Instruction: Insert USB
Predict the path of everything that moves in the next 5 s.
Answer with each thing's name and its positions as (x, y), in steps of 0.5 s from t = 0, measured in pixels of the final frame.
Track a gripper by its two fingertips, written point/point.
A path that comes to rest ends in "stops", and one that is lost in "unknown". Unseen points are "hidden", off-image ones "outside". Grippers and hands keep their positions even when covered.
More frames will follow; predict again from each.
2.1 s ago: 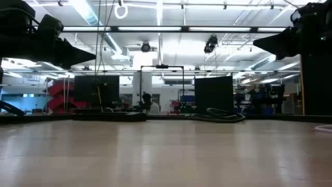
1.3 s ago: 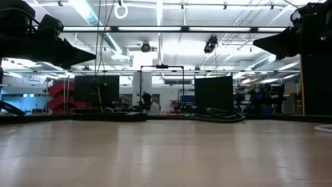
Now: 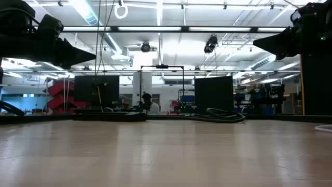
black power strip: (109, 117) (109, 117) (109, 117) (109, 117) (109, 117) (109, 117) (109, 117) (110, 117) (113, 117) (116, 117) (116, 117)
robot's left gripper: (94, 57)/(94, 57) (94, 57)/(94, 57) (95, 47)/(95, 47) (106, 21)/(106, 21) (139, 77)/(139, 82) (151, 97)/(152, 98) (157, 113)/(156, 115) (153, 116)/(152, 119) (152, 119)/(152, 119) (155, 122)/(155, 122) (150, 84)/(150, 84)

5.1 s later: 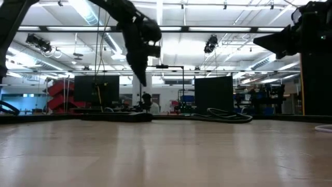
black power strip: (116, 117) (116, 117) (116, 117) (115, 118) (118, 119) (141, 122) (146, 122) stops
robot's left gripper: (144, 86)/(144, 86) (120, 105)/(118, 108) (106, 109)/(108, 110) (100, 117)/(100, 118) (102, 118)/(102, 118) (115, 113)/(115, 113) (150, 79)/(150, 79) (164, 58)/(161, 57) outside (127, 40)/(126, 38) (135, 43)/(135, 41)
robot's right gripper: (254, 41)/(254, 41) (254, 40)/(254, 40) (254, 40)/(254, 40) (254, 40)/(254, 40) (254, 40)/(254, 40) (254, 40)/(254, 40) (254, 40)/(254, 40) (254, 40)/(254, 40) (259, 20)/(259, 21) (252, 44)/(252, 44) (244, 56)/(244, 57)

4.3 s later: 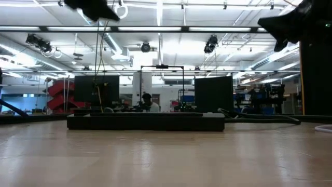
white USB cable: (326, 129) (326, 129) (326, 129) (326, 129) (326, 129) (324, 129) (312, 108) (276, 106) (251, 112) (245, 112) (239, 112)
robot's left gripper: (119, 19)/(118, 18) (131, 49)/(130, 47) (135, 46)/(135, 46) (135, 47)/(136, 47) (138, 58)/(139, 58) (139, 58)/(140, 57) (138, 60)/(139, 59) (147, 54)/(146, 49) (157, 55)/(158, 50) (159, 53)/(160, 48) (157, 60)/(157, 57)
robot's right gripper: (258, 23)/(258, 23) (247, 57)/(246, 58) (266, 83)/(266, 84) (320, 103)/(320, 103) outside outside (294, 110)/(294, 110) (200, 23)/(200, 23) (159, 47)/(159, 47) (152, 50)/(152, 50) (152, 52)/(152, 52)

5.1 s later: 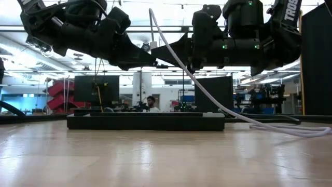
white USB cable: (238, 112) (238, 112) (238, 112) (238, 112) (237, 112) (237, 113) (234, 114) (228, 117) stops
robot's left gripper: (156, 63)/(156, 59) (156, 47)/(151, 38) (159, 50)/(157, 43) (160, 50)/(158, 44) (160, 46)/(158, 40) (159, 45)/(159, 45) (151, 41)/(150, 41) (141, 48)/(141, 47) stops
robot's right gripper: (152, 52)/(152, 52) (153, 60)/(153, 60) (153, 54)/(153, 54) (153, 47)/(153, 47) (153, 48)/(153, 48) (153, 49)/(153, 50) (153, 53)/(154, 57) (212, 47)/(211, 52) outside outside outside

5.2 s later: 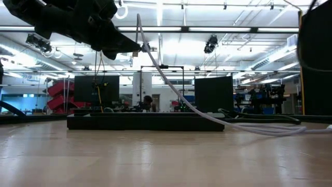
white USB cable: (228, 117) (228, 117) (227, 117) (227, 117) (227, 117) (225, 113) (222, 110) (216, 113) (213, 115) stops
white USB power adapter: hidden hidden hidden hidden hidden hidden (253, 46) (201, 48) (159, 46) (149, 47) (147, 51)
robot's left gripper: (140, 47)/(139, 47) (139, 49)/(139, 48) (137, 53)/(137, 53) (139, 44)/(139, 44) (138, 46)/(138, 45) (138, 46)/(138, 45) (139, 36)/(138, 36) outside (147, 7)/(146, 6) (154, 26)/(154, 25) (152, 28)/(151, 27)
robot's right gripper: outside outside outside outside outside outside (272, 58)/(265, 58) (187, 42)/(188, 41) (152, 52)/(155, 52) (137, 46)/(140, 46) (140, 54)/(144, 53)

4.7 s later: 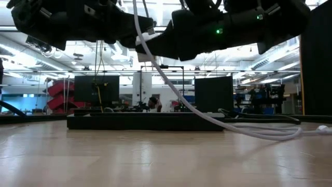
white USB cable: (214, 117) (213, 117) (213, 118) (211, 118) (210, 119) stops
white USB power adapter: (146, 49) (147, 52) (149, 55) (149, 57) (149, 60) (149, 63) (147, 71) (144, 64) (144, 65) (143, 63) (143, 61)
robot's left gripper: (153, 22)/(153, 22) (151, 29)/(151, 29) (152, 38)/(151, 37) (150, 44)/(150, 44) (146, 43)/(146, 43) (147, 49)/(147, 49) (145, 57)/(145, 57) (144, 58)/(144, 58) (146, 56)/(145, 56) (149, 52)/(145, 49) (149, 45)/(146, 43)
robot's right gripper: (139, 50)/(142, 50) (141, 54)/(144, 53) (141, 55)/(144, 54) (141, 54)/(144, 53) (140, 52)/(144, 52) (142, 58)/(146, 58) (140, 67)/(143, 66) (135, 57)/(139, 57) stops

